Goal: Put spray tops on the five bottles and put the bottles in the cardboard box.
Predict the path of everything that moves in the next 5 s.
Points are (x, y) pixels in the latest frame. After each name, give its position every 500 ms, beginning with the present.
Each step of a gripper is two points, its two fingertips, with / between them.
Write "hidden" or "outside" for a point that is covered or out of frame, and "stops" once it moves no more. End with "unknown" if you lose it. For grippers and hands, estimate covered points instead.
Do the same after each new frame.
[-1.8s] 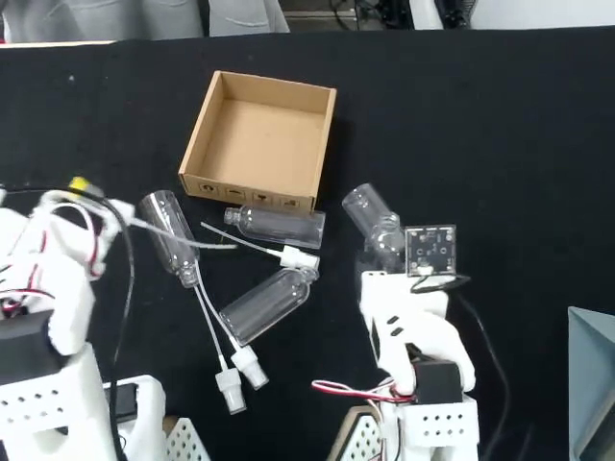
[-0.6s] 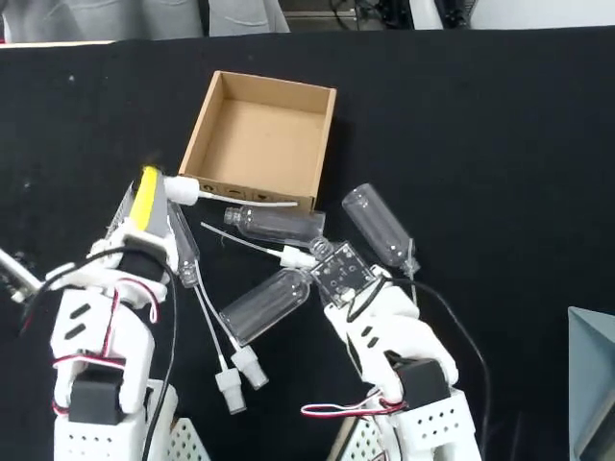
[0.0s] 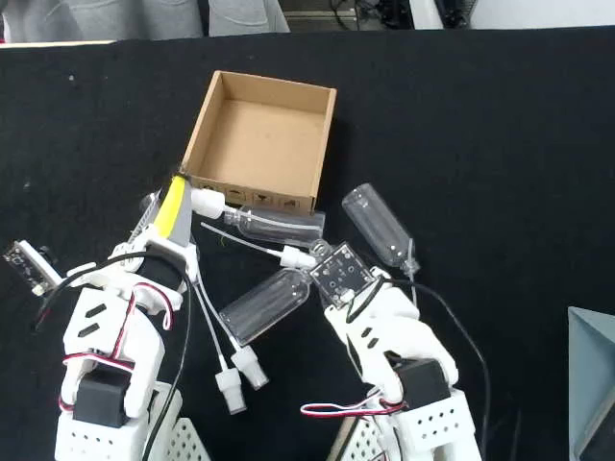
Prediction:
white spray top with tube: (227, 208) (236, 223) (229, 217) (221, 210) (226, 217) (228, 225) (239, 236) (239, 232) (226, 220) (229, 228) (248, 232)
left gripper: (181, 176)/(162, 188) (193, 186)/(176, 199) (183, 182)/(165, 194) (173, 177)/(155, 188) (180, 182)/(161, 193) (184, 188)/(164, 200) (197, 196)/(177, 207) (196, 193)/(177, 203) (179, 184)/(160, 195) (184, 191)/(166, 202) (206, 194)/(188, 205)

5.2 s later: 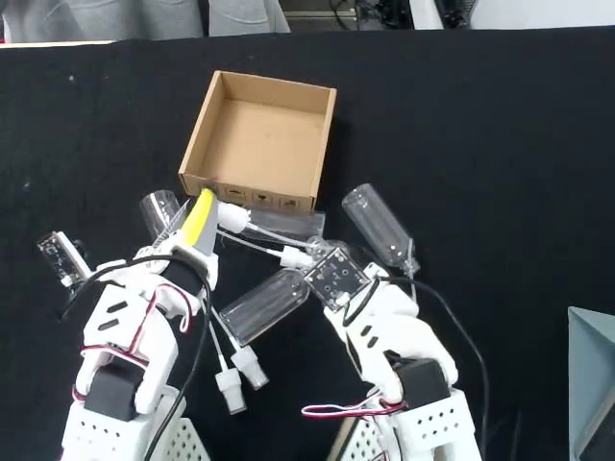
clear plastic bottle: (332, 263) (332, 268) (332, 268) (332, 268) (332, 268) (331, 261) (328, 253) (326, 252) (323, 257) (319, 262) (318, 263)
white spray top with tube: (251, 225) (279, 242) (307, 259) (309, 259) (310, 258) (313, 241) (317, 224) (314, 222) (308, 226) (303, 229) (309, 245)
left gripper: (209, 188)/(190, 199) (243, 204)/(225, 212) (277, 228)/(258, 234) (291, 228)/(265, 232) (293, 222)/(260, 229) (259, 203)/(226, 215) (238, 197)/(203, 214) (247, 202)/(213, 216) (266, 214)/(230, 223) (285, 225)/(247, 229) (293, 240)/(258, 239)
right gripper: (316, 272)/(350, 248) (316, 279)/(343, 249) (316, 279)/(343, 249) (316, 279)/(343, 249) (316, 279)/(343, 249) (311, 269)/(346, 245) (308, 260)/(348, 241) (305, 258)/(345, 239) (298, 259)/(339, 238) (292, 261)/(333, 236) (290, 261)/(332, 235)

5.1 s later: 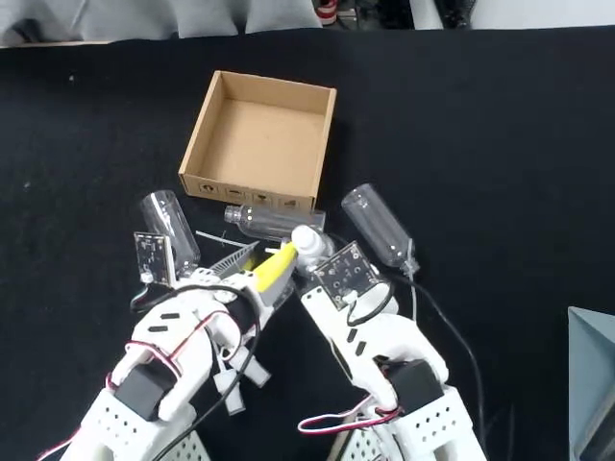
clear plastic bottle: (318, 263) (318, 263) (330, 256) (331, 245) (339, 238) (357, 236) stops
white spray top with tube: (311, 249) (309, 249) (327, 237) (331, 229) (342, 222) (360, 219) stops
open cardboard box: (260, 141) (260, 141) (260, 141) (260, 141) (260, 141) (260, 141) (260, 141) (260, 141) (260, 141) (256, 147) (252, 153)
left gripper: (294, 243)/(259, 241) (227, 198)/(189, 209) (177, 196)/(141, 213) (159, 200)/(123, 217) (157, 200)/(118, 215) (176, 197)/(134, 205) (184, 180)/(146, 185) (193, 163)/(158, 174) (205, 178)/(169, 182) (206, 189)/(174, 192) (207, 200)/(178, 202)
right gripper: (290, 261)/(332, 235) (290, 261)/(332, 235) (307, 253)/(349, 236) (307, 241)/(352, 225) (314, 234)/(360, 219) (329, 233)/(378, 220) (329, 239)/(376, 227) stops

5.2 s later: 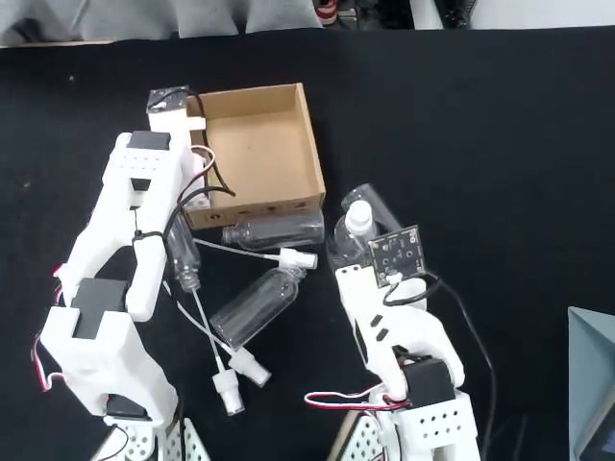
clear plastic bottle: (355, 240) (355, 240) (355, 240) (354, 241) (354, 240) (356, 235) (359, 226) (370, 206) (363, 180) (329, 162) (287, 153)
white spray top with tube: (358, 223) (358, 223) (358, 223) (358, 224) (358, 224) (360, 220) (363, 214) (374, 204) (367, 180) (331, 154) (284, 136)
left gripper: (208, 205)/(180, 206) (209, 196)/(163, 202) (195, 196)/(160, 202) (187, 188)/(152, 196) (177, 194)/(144, 203) (168, 219)/(136, 228) (162, 240)/(131, 251) (157, 241)/(128, 255) (151, 240)/(122, 255) stops
right gripper: (329, 239)/(376, 227) (329, 239)/(376, 227) (329, 239)/(376, 227) (328, 240)/(375, 227) (328, 240)/(375, 226) (329, 234)/(378, 220) (332, 224)/(383, 209) (339, 204)/(395, 185) (330, 183)/(387, 157) (296, 165)/(351, 136) (256, 151)/(304, 122)

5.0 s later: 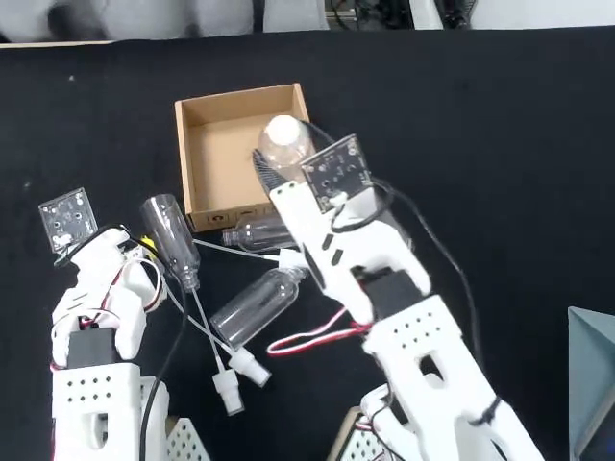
clear plastic bottle: (287, 153) (260, 141) (230, 136) (221, 133) (216, 125) (209, 124) (201, 120) (198, 118) (203, 117) (208, 118) (208, 119)
white spray top with tube: (284, 136) (255, 122) (222, 115) (215, 111) (214, 102) (206, 102) (195, 97) (191, 94) (196, 92) (202, 90) (202, 91)
left gripper: (150, 239)/(121, 255) (150, 239)/(121, 255) (150, 239)/(121, 255) (143, 240)/(114, 255) (114, 243)/(86, 259) stops
right gripper: (256, 151)/(304, 122) (233, 143)/(277, 116) (208, 142)/(247, 117) (201, 139)/(239, 116) (193, 133)/(235, 117) (187, 130)/(227, 115) (181, 126)/(220, 109) (179, 124)/(216, 105) (187, 136)/(225, 111) (198, 151)/(237, 119) (207, 161)/(245, 127)

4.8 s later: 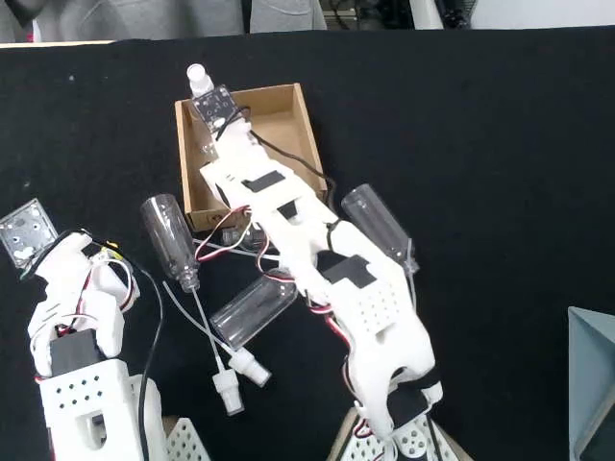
left gripper: (114, 243)/(86, 259) (114, 243)/(86, 259) (114, 243)/(86, 259) (114, 243)/(86, 259) (114, 243)/(86, 259) (114, 243)/(86, 259) (108, 235)/(80, 254) stops
right gripper: (205, 159)/(242, 126) (211, 162)/(250, 130) (216, 154)/(255, 123) (212, 144)/(255, 117) (219, 153)/(260, 122) (223, 154)/(266, 123) (230, 161)/(275, 131) (242, 187)/(286, 156) (254, 212)/(297, 181) (266, 237)/(307, 206) (286, 246)/(328, 221)

